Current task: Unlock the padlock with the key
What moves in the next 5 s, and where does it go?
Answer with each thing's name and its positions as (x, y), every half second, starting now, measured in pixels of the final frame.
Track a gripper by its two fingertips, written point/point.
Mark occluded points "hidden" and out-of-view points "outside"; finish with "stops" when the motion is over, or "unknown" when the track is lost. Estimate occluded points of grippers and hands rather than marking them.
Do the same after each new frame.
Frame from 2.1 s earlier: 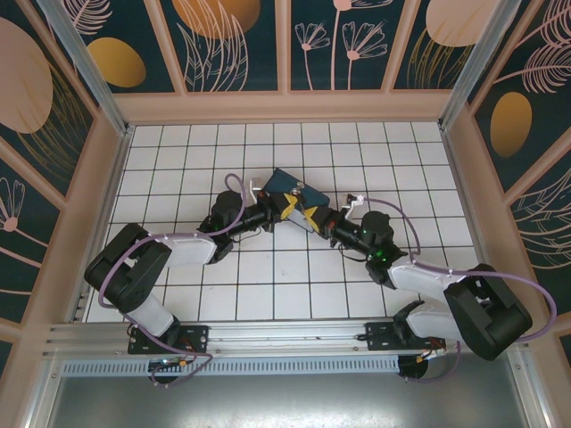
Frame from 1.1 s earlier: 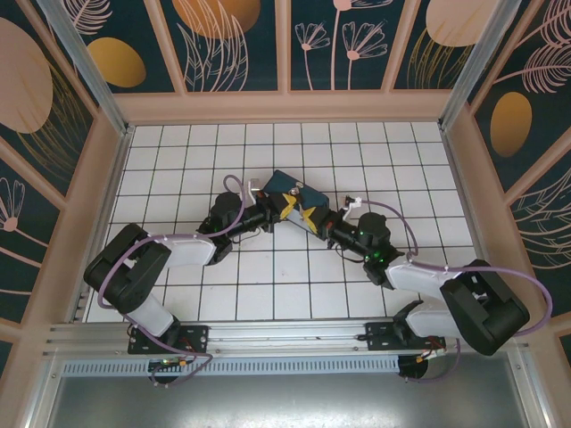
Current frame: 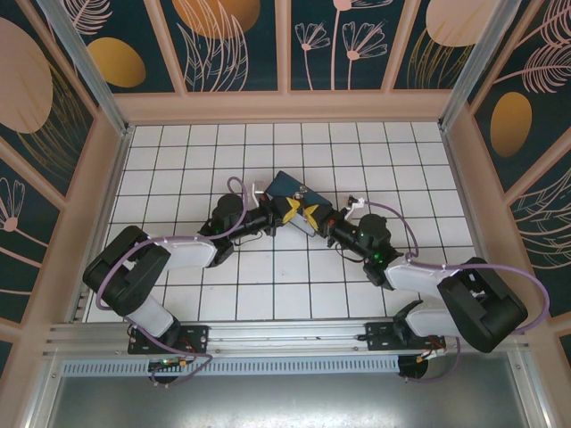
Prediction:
robot's right gripper: (308, 209)/(308, 210) (310, 211)/(310, 211) (308, 209)/(308, 210) (311, 212)/(310, 217) (309, 216)/(309, 222) (305, 217)/(305, 220) (302, 217)/(302, 218) (303, 213)/(303, 214) (305, 211)/(305, 218) (306, 194)/(314, 194) (309, 226)/(317, 219)

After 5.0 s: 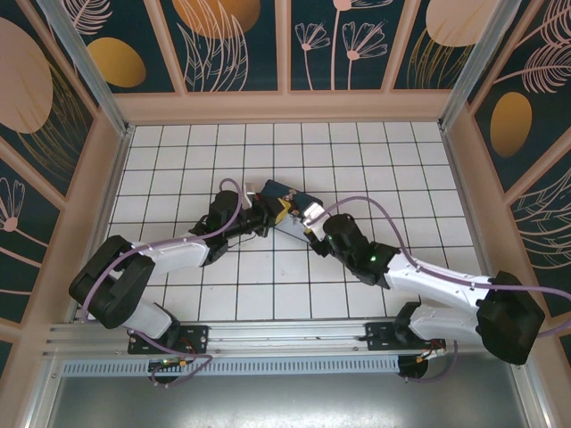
dark blue tin box with painted lid: (289, 210) (289, 209) (290, 207) (291, 207) (289, 204) (285, 199) (283, 199) (279, 202) stops
robot's right gripper: (309, 226)/(317, 219) (300, 222)/(306, 214) (295, 223)/(299, 217) (296, 217)/(301, 211) (296, 213)/(299, 209) (295, 205)/(296, 205) (295, 209)/(295, 209) (297, 213)/(299, 216) (298, 217)/(306, 211) (288, 218)/(294, 209) (290, 213)/(291, 211)

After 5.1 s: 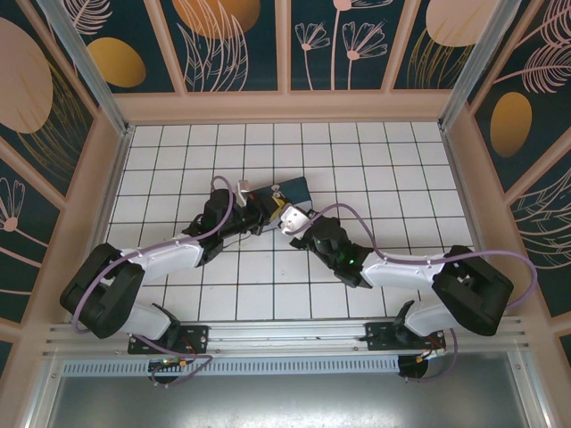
robot's left gripper: (282, 204)/(282, 204) (279, 197)/(279, 197) (279, 203)/(279, 203) (279, 205)/(279, 205) (280, 207)/(280, 207) (281, 205)/(281, 205) (280, 205)/(280, 205) (276, 199)/(276, 199) (279, 196)/(279, 196) (261, 195)/(262, 192) (238, 189)/(246, 182)
robot's right gripper: (289, 211)/(291, 210) (290, 203)/(290, 203) (293, 203)/(293, 203) (294, 210)/(303, 206) (288, 217)/(294, 209) (288, 215)/(291, 210) (289, 211)/(289, 211) (285, 204)/(285, 204) (290, 200)/(290, 200) (292, 205)/(292, 205) (304, 201)/(313, 204)

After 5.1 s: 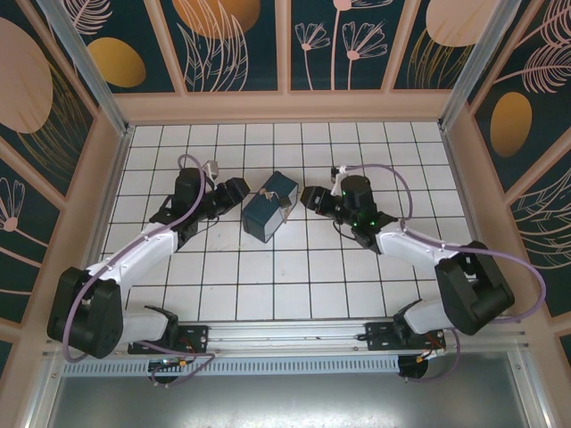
small black padlock: (281, 200) (280, 200) (277, 201) (275, 203) (276, 203) (277, 204) (279, 203) (281, 201) (274, 194) (327, 185) (344, 231)
silver keys on a ring: (285, 213) (285, 214) (283, 217) (280, 220) (280, 220) (280, 220) (281, 218) (285, 215) (275, 209) hidden (338, 241)
robot's left gripper: (239, 193)/(248, 186) (250, 201)/(258, 197) (251, 201)/(258, 197) (252, 202)/(258, 199) (254, 202)/(262, 198) (255, 202)/(262, 199) (255, 202)/(262, 199) (257, 204)/(263, 201) (264, 210)/(270, 208) (252, 202)/(263, 196) (253, 201)/(264, 195)
robot's right gripper: (302, 193)/(311, 196) (285, 197)/(293, 199) (278, 201)/(282, 202) (278, 202)/(279, 203) (280, 204)/(283, 205) (279, 205)/(283, 207) (276, 209)/(282, 210) (281, 206)/(282, 206) (276, 193)/(277, 194) (328, 188)/(329, 188) (339, 222)/(354, 229)

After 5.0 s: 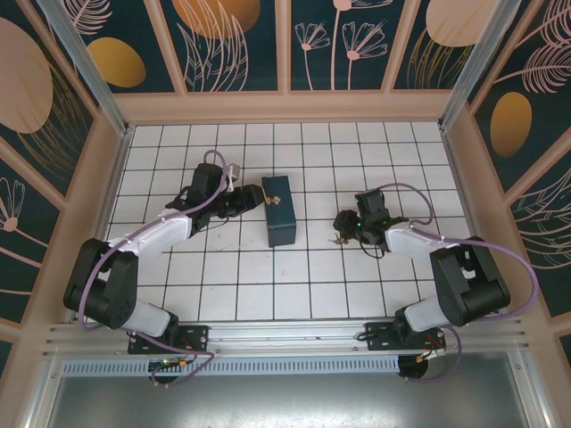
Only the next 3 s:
dark blue tin box with painted lid: (279, 211) (276, 210) (272, 208) (266, 208) (260, 209) stops
robot's left gripper: (253, 201)/(264, 196) (259, 196)/(270, 189) (258, 198)/(268, 191) (255, 190)/(266, 183) (252, 190)/(263, 183) (193, 177)/(221, 167) (156, 201)/(188, 196)
robot's right gripper: (339, 222)/(353, 229) (310, 204)/(313, 205) (284, 208)/(285, 209) (269, 211)/(274, 213) (296, 210)/(305, 212) (336, 184)/(366, 188) (387, 201)/(417, 209)

